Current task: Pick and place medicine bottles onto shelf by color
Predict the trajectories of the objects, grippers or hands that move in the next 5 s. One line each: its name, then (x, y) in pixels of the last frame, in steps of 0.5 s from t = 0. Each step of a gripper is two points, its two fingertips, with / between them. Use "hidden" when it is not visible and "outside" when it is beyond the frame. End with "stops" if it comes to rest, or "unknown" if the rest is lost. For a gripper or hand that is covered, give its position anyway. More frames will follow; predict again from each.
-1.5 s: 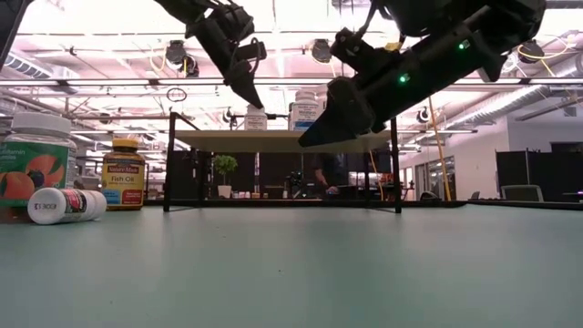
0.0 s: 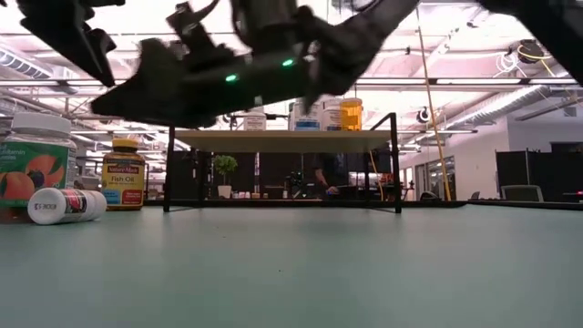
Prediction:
green-label gummy vitamin jar: (36, 168) (31, 168) (26, 168) (29, 167) (37, 165) (44, 167) (32, 181) (23, 191) (21, 191) (16, 190) (103, 127)
small white bottle with red and black label: (67, 206) (67, 206) (67, 206) (67, 206) (84, 206) (123, 206) (156, 207) (190, 206) (215, 206) (224, 206) (227, 206)
robot's left gripper: (114, 87)/(101, 78) (106, 88)/(96, 83) (116, 84)/(110, 80) (120, 84)/(116, 81) (105, 92)/(98, 88) (108, 84)/(99, 79) (111, 83)/(101, 79) (126, 70)/(118, 66) (146, 58)/(140, 51) (139, 64)/(131, 52) (112, 62)/(95, 45)
robot's right gripper: (108, 105)/(137, 115) (44, 145)/(86, 158) (31, 150)/(74, 161) (44, 155)/(72, 162) (65, 155)/(87, 158) (80, 132)/(99, 139) (75, 134)/(92, 139) (60, 106)/(91, 123) (45, 173)/(82, 184) (44, 182)/(76, 191) (66, 138)/(94, 155)

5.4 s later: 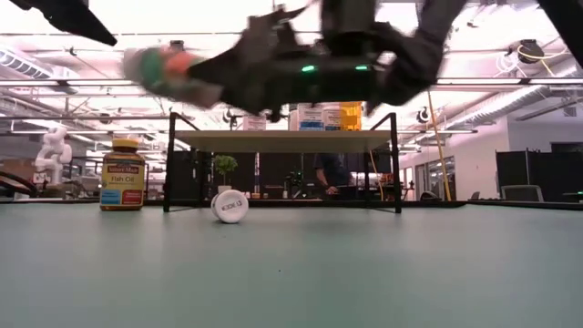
green-label gummy vitamin jar: (172, 76) (210, 14) (221, 5) (222, 3) (234, 1) (244, 0) (243, 0) (239, 0) (235, 0) (236, 23) (237, 46)
robot's left gripper: (117, 43)/(105, 30) outside outside outside outside outside outside outside outside outside (230, 25)/(232, 18)
robot's right gripper: (193, 75)/(209, 96) (236, 14)/(244, 38) outside/(247, 20) outside/(246, 14) outside/(248, 4) outside outside/(256, 0) outside/(255, 6) outside/(253, 3) outside/(252, 19) (281, 39)/(304, 57)

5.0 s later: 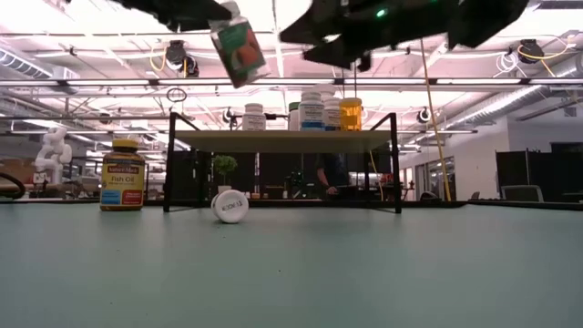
green-label gummy vitamin jar: (237, 46) (244, 73) (252, 100) (256, 105) stops
robot's left gripper: (230, 25)/(232, 18) (249, 67)/(253, 65) (253, 92)/(259, 91) (257, 89)/(263, 86) (262, 92)/(268, 89) (261, 93)/(269, 89) (256, 93)/(264, 92) (235, 77)/(242, 74) (201, 62)/(198, 51) (201, 83)/(197, 79) (191, 99)/(186, 95)
robot's right gripper: (281, 39)/(304, 57) (311, 24)/(330, 50) (311, 28)/(330, 53) (311, 26)/(330, 51) (311, 23)/(330, 49) (311, 24)/(330, 49) (311, 26)/(330, 51) (288, 77)/(310, 99) (221, 111)/(256, 136) (219, 194)/(262, 207) (233, 207)/(256, 212)

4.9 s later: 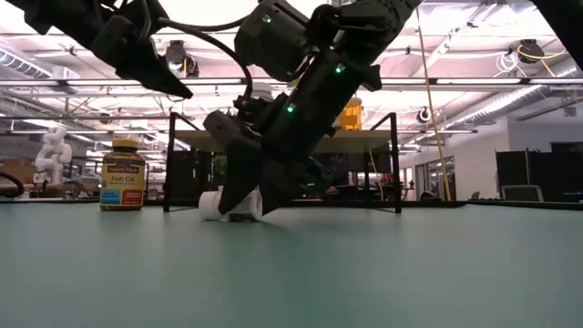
small white bottle with red and black label: (230, 206) (213, 155) (234, 51) (237, 41) (241, 31) (243, 22) (239, 18) (238, 16) (237, 31) (237, 73) (251, 86)
robot's left gripper: (193, 96)/(188, 92) (185, 97)/(174, 92) (190, 13)/(155, 5) (234, 22)/(201, 15) (236, 1)/outside outside (246, 1)/outside outside (242, 11)/outside (248, 59)/(240, 54) (257, 75)/(257, 74)
robot's right gripper: (230, 207)/(260, 213) (219, 156)/(233, 169) (242, 44)/(236, 73) (239, 23)/(230, 54) (245, 12)/(233, 42) (245, 13)/(233, 42) (244, 16)/(232, 43) (238, 10)/(227, 36) (237, 21)/(225, 49) (250, 94)/(253, 118) (313, 70)/(325, 88)

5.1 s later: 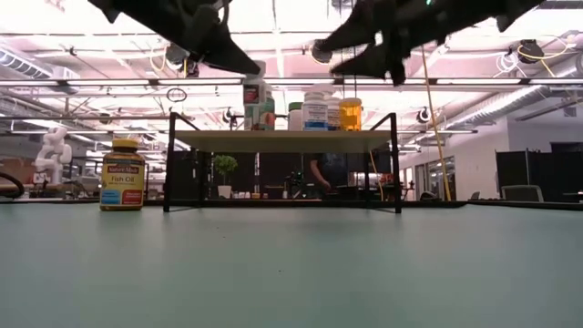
small white bottle with red and black label: (254, 87) (254, 101) (258, 110) stops
robot's left gripper: (259, 74)/(260, 73) (256, 86)/(260, 85) (261, 106)/(265, 104) (261, 108)/(267, 105) (232, 89)/(236, 84) (159, 76)/(167, 75) (135, 115)/(152, 119) (127, 140)/(142, 144) (120, 143)/(134, 146) (119, 145)/(131, 148) (115, 146)/(125, 149)
robot's right gripper: (320, 54)/(332, 74) (333, 31)/(343, 53) (332, 19)/(342, 43) (332, 19)/(342, 43) (333, 24)/(342, 48) (332, 17)/(341, 43) (333, 13)/(341, 39) (332, 12)/(340, 39) (332, 12)/(340, 39) stops

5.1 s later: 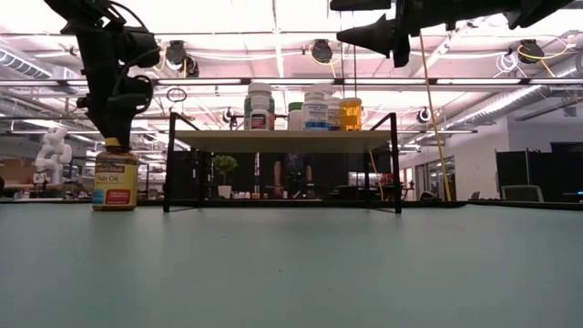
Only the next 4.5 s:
yellow fish oil bottle: (116, 175) (128, 134) (142, 97) (165, 80) (194, 85) (204, 92) (213, 100) stops
robot's left gripper: (115, 147)/(125, 149) (114, 138)/(124, 140) (139, 66)/(151, 64) (162, 58)/(171, 55) (197, 58)/(206, 54) (211, 77)/(219, 75) (216, 79)/(224, 78) (209, 78)/(222, 76) (194, 38)/(205, 23) (211, 28)/(211, 6)
robot's right gripper: (332, 7)/(338, 36) (332, 7)/(338, 36) (332, 6)/(338, 35) (331, 6)/(338, 35) (331, 10)/(338, 38) (331, 10)/(338, 38) (331, 10)/(338, 38) (331, 12)/(338, 39) (331, 19)/(339, 46) (335, 22)/(342, 42)

